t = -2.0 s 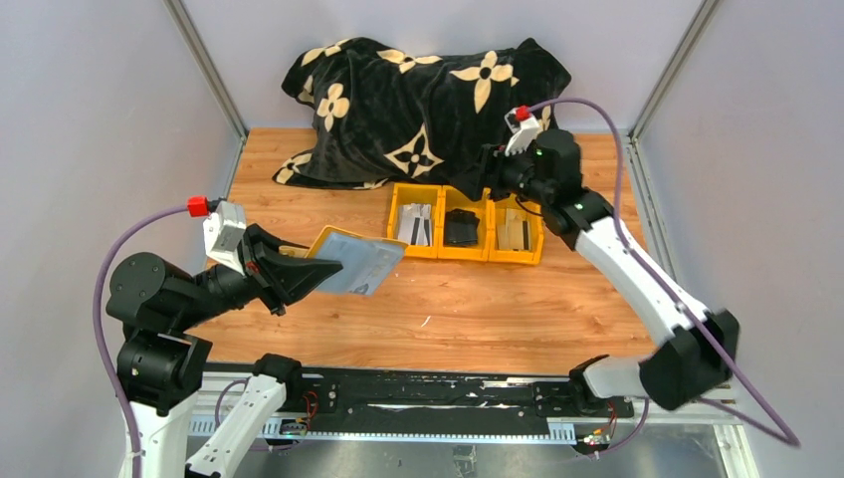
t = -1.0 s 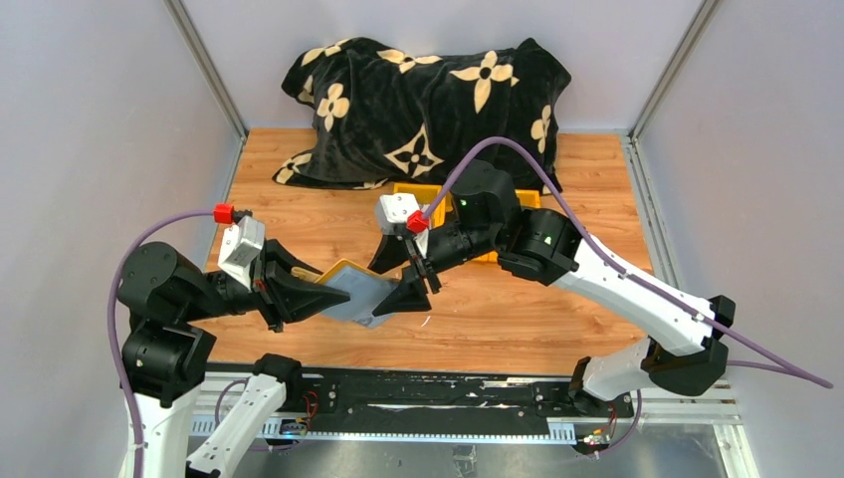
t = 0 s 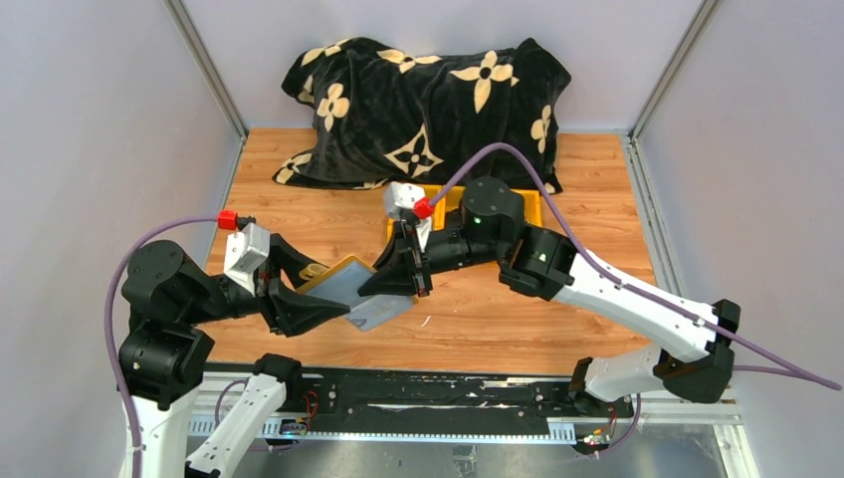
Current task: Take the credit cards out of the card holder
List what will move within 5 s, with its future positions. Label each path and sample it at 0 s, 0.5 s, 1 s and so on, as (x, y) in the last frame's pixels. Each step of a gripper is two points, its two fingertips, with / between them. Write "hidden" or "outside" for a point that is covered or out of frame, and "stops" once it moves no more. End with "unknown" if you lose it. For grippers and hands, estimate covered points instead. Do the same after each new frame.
yellow card holder with clear sleeves: (356, 293) (358, 300) (360, 307) (356, 301) (352, 295) (345, 303) (343, 307) (346, 301) (354, 286) (359, 259) (357, 252)
white credit card: hidden hidden hidden hidden hidden hidden hidden hidden (342, 293) (338, 267) (333, 258)
robot's left gripper: (347, 283)/(349, 308) (340, 290)/(341, 291) (344, 305)/(344, 305) (338, 284)/(347, 326) (340, 288)/(345, 318) (341, 297)/(341, 298) (342, 303)/(342, 304) (334, 274)/(348, 326) (346, 257)/(357, 299) (346, 262)/(350, 296) (342, 262)/(344, 268)
robot's right gripper: (358, 287)/(357, 286) (358, 295)/(355, 277) (351, 310)/(347, 287) (358, 294)/(358, 292) (355, 296)/(355, 295) (349, 312)/(347, 299) (352, 318)/(349, 300) (358, 301)/(358, 298) (380, 283)/(379, 280) (377, 260)/(377, 257) (372, 266)/(373, 250)

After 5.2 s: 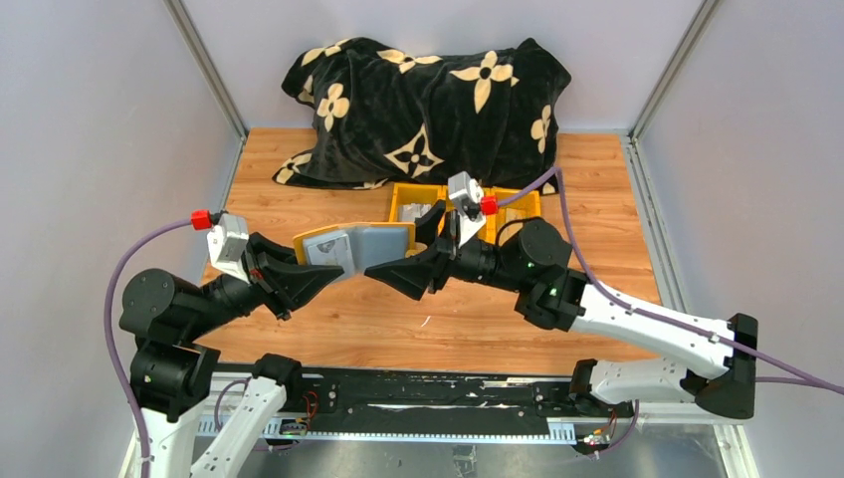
yellow card holder with clear sleeves: (356, 250) (357, 266) (362, 281) (368, 295) (368, 275) (368, 254) (366, 249) (363, 246) (366, 254) (370, 265) (360, 268)
white credit card: (331, 255) (335, 268) (341, 283) (347, 298) (350, 277) (353, 255) (350, 252) (346, 251) hidden hidden hidden
robot's left gripper: (339, 260)/(341, 265) (341, 273)/(343, 278) (343, 272)/(349, 298) (349, 294)/(348, 301) (353, 279)/(353, 284) (355, 252)/(357, 254) (355, 252)/(356, 255) (351, 251)/(353, 254) (351, 246)/(355, 258) (355, 262)/(357, 273) (345, 266)/(348, 274)
robot's right gripper: (365, 269)/(369, 246) (373, 270)/(375, 262) (378, 283)/(378, 281) (386, 297)/(386, 295) (394, 275)/(394, 254) (396, 248)/(398, 231) (372, 263)/(376, 252) (360, 258)/(362, 251) (357, 251)/(357, 251) (360, 255)/(360, 255) (340, 253)/(340, 253)

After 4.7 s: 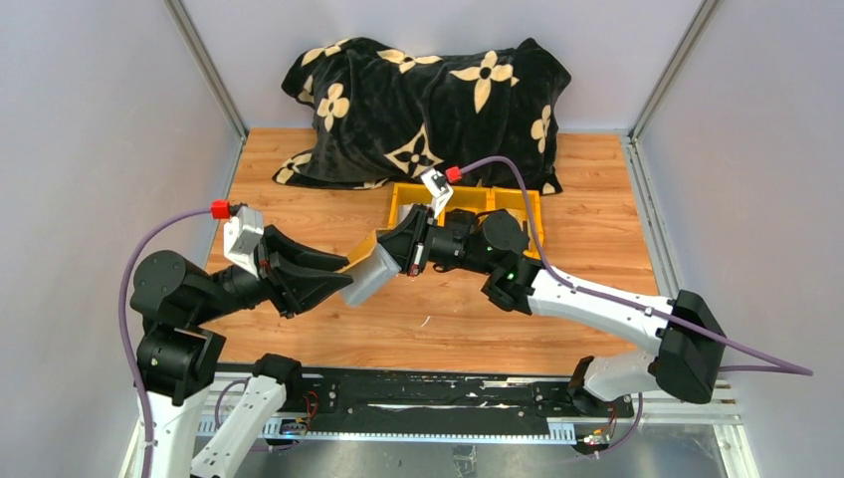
yellow card holder with clear sleeves: (368, 268) (355, 267) (347, 268) (351, 273) (354, 279) (353, 281) (351, 281) (350, 290) (350, 308) (349, 321) (346, 331)
robot's left gripper: (348, 262)/(352, 274) (338, 263)/(339, 264) (339, 273)/(339, 274) (343, 289)/(343, 290) (344, 304)/(344, 305) (344, 310)/(344, 311) (344, 307)/(344, 308) (343, 318)/(344, 319) (341, 305)/(341, 305) (340, 306)/(340, 307) (335, 280)/(342, 317)
robot's right gripper: (355, 255)/(355, 255) (335, 255)/(335, 255) (324, 271)/(329, 264) (327, 278)/(347, 250) (332, 284)/(358, 243) (337, 292)/(361, 244) (335, 280)/(366, 235) (333, 297)/(357, 248) (344, 316)/(365, 265) (336, 331)/(347, 289) (338, 336)/(338, 330)

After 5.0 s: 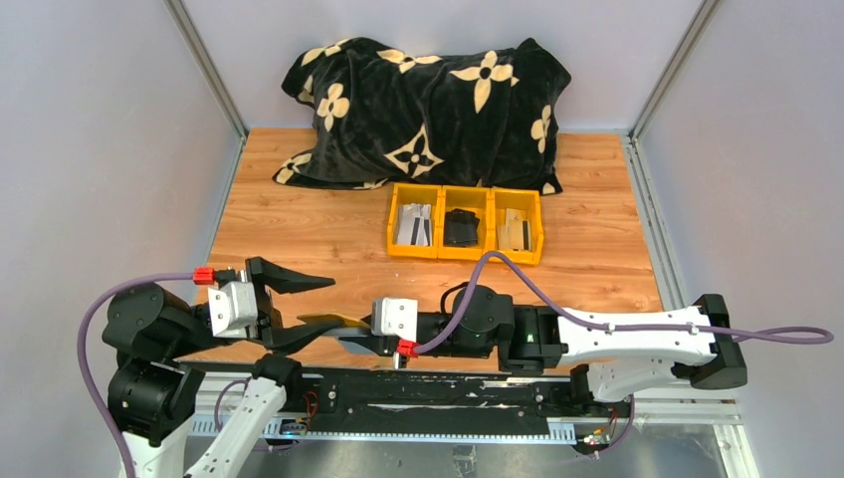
yellow card holder with clear sleeves: (346, 331) (359, 332) (369, 321) (369, 316) (368, 310) (379, 316) (383, 318) (384, 320) (375, 320) (368, 314) (366, 292)
robot's left gripper: (334, 278)/(342, 317) (345, 286)/(348, 334) (351, 313)/(351, 320) (352, 302)/(352, 305) (348, 274)/(353, 305) (360, 292)/(359, 320) (359, 306)/(356, 330) (359, 308)/(357, 327) (356, 323)/(354, 331) (357, 319)/(356, 324) (352, 273)/(354, 277)
robot's right gripper: (338, 337)/(339, 331) (355, 330)/(355, 325) (346, 327)/(345, 321) (368, 338)/(362, 310) (381, 316)/(380, 314) (384, 321)/(383, 319) (391, 327)/(390, 326) (387, 335)/(387, 333) (384, 333)/(384, 332) (375, 328)/(374, 323) (420, 269)/(422, 242)

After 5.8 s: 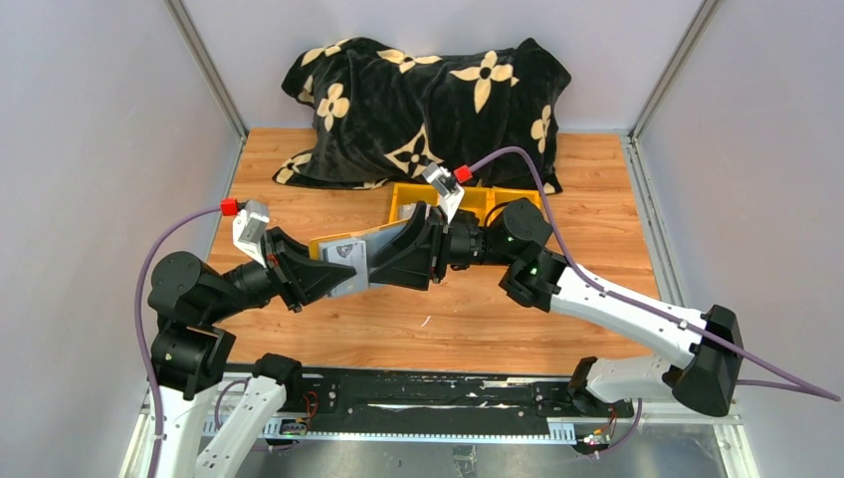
white credit card: (346, 267) (346, 264) (346, 260) (347, 265) (354, 269) (365, 269) (368, 269) (373, 268) (393, 257) (435, 224) (434, 208)
robot's right gripper: (369, 276)/(367, 264) (366, 270)/(363, 260) (362, 260)/(362, 256) (361, 262)/(361, 262) (373, 267)/(373, 267) (379, 270)/(379, 269) (369, 271)/(368, 268) (378, 272)/(378, 272) (395, 265)/(395, 265) (455, 220)/(455, 220) (433, 204)/(433, 204)

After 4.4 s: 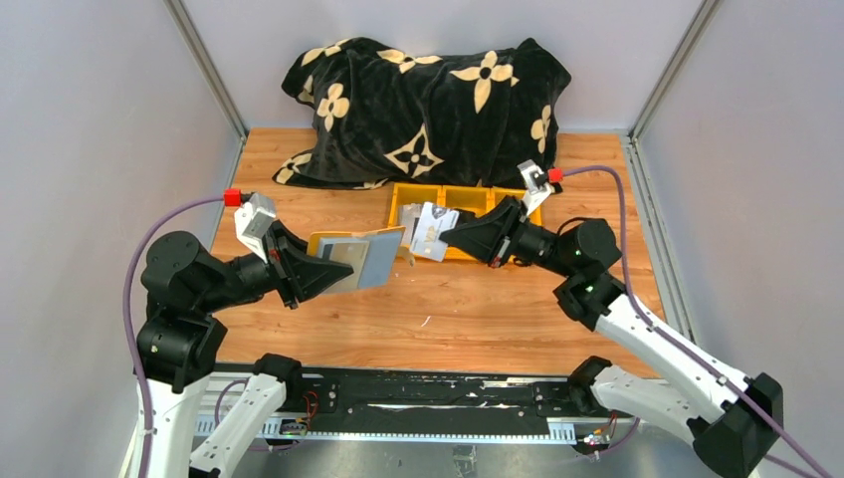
yellow card holder with clear sleeves: (355, 260) (359, 271) (359, 283) (370, 288) (369, 292) (362, 285) hidden hidden hidden (353, 264) (353, 264)
white credit card: (433, 231) (440, 208) (417, 212) (415, 222) stops
robot's left gripper: (350, 262)/(352, 267) (351, 273)/(353, 277) (350, 284)/(352, 289) (373, 284)/(375, 289) (368, 278)/(369, 283) (356, 267)/(356, 272) (351, 255)/(355, 275) (361, 280)/(366, 302) (356, 257)/(370, 290) (314, 211)/(344, 230) (304, 229)/(336, 236)
robot's right gripper: (441, 233)/(441, 233) (445, 209)/(445, 209) (417, 209)/(417, 209) (405, 211)/(415, 212) (419, 183)/(439, 182) (458, 198)/(479, 199) (463, 216)/(485, 216) (473, 218)/(495, 219) (511, 210)/(540, 215) (594, 224)/(630, 243) (622, 251)/(653, 275)

